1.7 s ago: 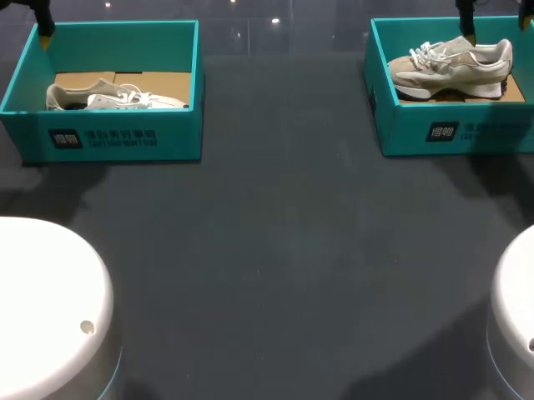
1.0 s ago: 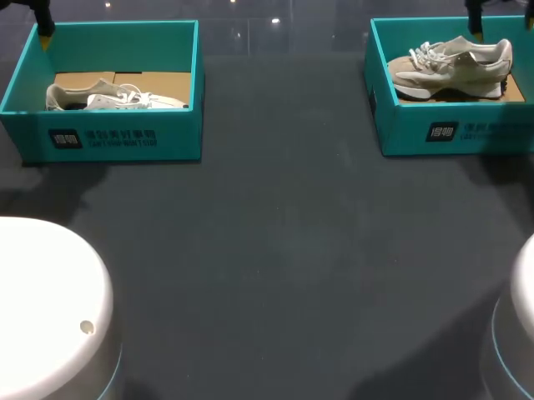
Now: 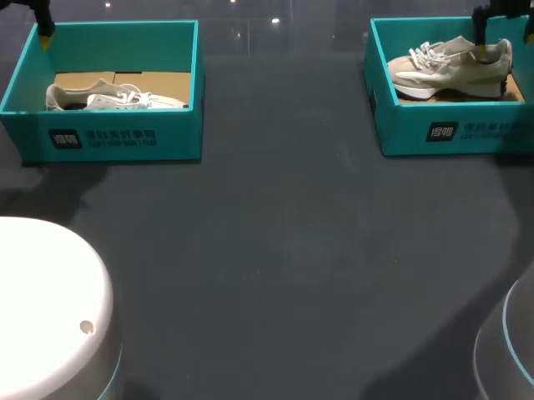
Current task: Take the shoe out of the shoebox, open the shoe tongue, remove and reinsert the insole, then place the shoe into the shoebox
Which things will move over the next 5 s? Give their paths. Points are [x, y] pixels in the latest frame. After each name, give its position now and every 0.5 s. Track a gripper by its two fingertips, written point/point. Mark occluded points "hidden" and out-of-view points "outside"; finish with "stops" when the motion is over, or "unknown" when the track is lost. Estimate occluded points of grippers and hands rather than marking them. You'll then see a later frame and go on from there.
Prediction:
white and beige sneaker: [451, 70] [451, 70] [451, 70] [451, 70] [451, 70] [448, 68] [449, 58] [458, 40] [465, 26] [469, 9] [460, 1]
robot's right gripper: [484, 51]/[524, 43] [487, 57]/[525, 50] [488, 65]/[520, 60] [491, 71]/[515, 68] [492, 73]/[514, 72] [498, 70]/[505, 70] [503, 56]/[511, 55] [522, 32]/[530, 30] [532, 15]/outside outside outside

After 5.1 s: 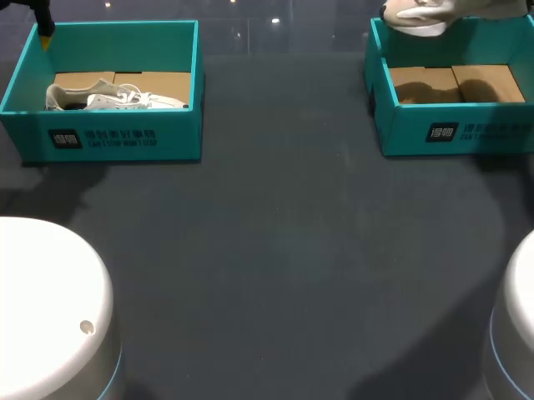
white and beige sneaker: [457, 0] [426, 11] [402, 52] [371, 93] [330, 129] [315, 146] [304, 169] [290, 199] [276, 229] [267, 248] [265, 255]
robot's right gripper: outside outside [477, 43]/[487, 40] [454, 89]/[464, 87] [410, 128]/[420, 126] [395, 136]/[405, 135] [378, 194]/[388, 193] [375, 202]/[384, 201] [354, 230]/[363, 229] [345, 248]/[353, 247] [340, 259]/[349, 258]

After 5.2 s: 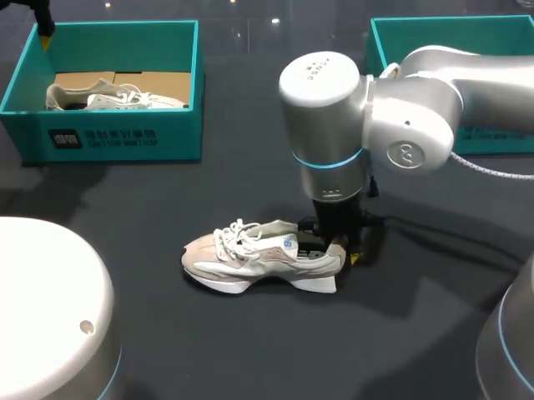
robot's right gripper: [340, 261]/[349, 260] [331, 260]/[353, 258] [312, 241]/[359, 233] [338, 235]/[381, 221] [373, 242]/[400, 218] [401, 262]/[403, 232] [417, 267]/[402, 230] [422, 275]/[411, 237] [411, 274]/[403, 236] [388, 279]/[383, 240] [383, 278]/[379, 240]

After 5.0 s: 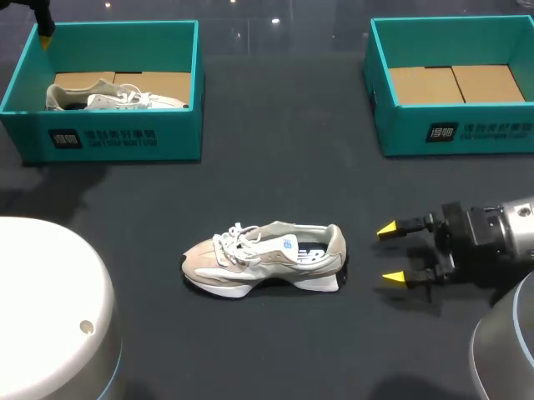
robot's right gripper: [383, 278]/[379, 240] [374, 277]/[370, 239] [359, 276]/[357, 238] [348, 277]/[347, 239] [339, 279]/[338, 241] [331, 276]/[329, 238] [322, 279]/[320, 241] [315, 281]/[313, 243] [310, 281]/[307, 244] stops

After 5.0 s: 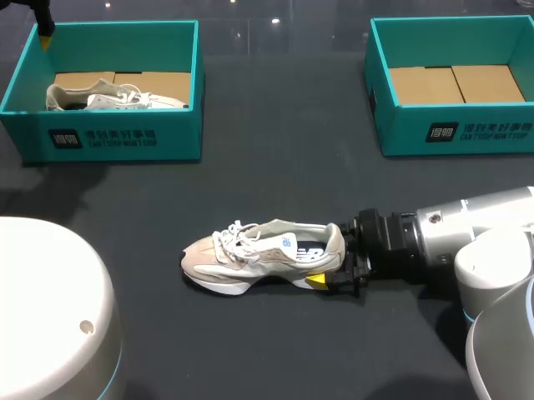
robot's left gripper: [42, 46]/outside [49, 26]/outside [63, 40]/[10, 54] [91, 59]/[52, 82] [99, 75]/[84, 105] [127, 106]/[140, 135] [132, 125]/[163, 147] [163, 166]/[204, 187] [189, 185]/[237, 198] [217, 199]/[268, 210] [241, 217]/[290, 229]

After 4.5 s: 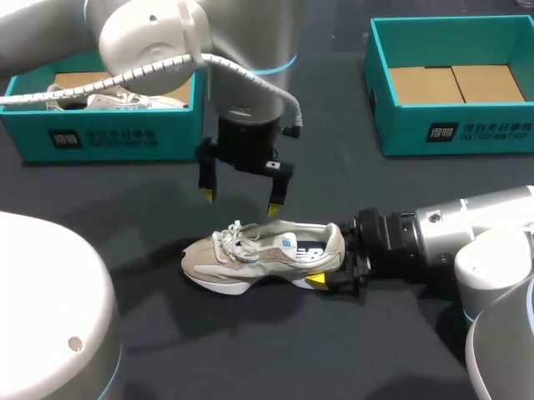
robot's left gripper: [217, 199]/[268, 210] [241, 217]/[290, 229] [254, 222]/[302, 231] [260, 239]/[305, 246] [257, 245]/[291, 252] [258, 241]/[280, 247] [263, 237]/[278, 241] [260, 239]/[262, 239] [259, 240]/[261, 241] [246, 236]/[248, 236] [210, 231]/[212, 231]

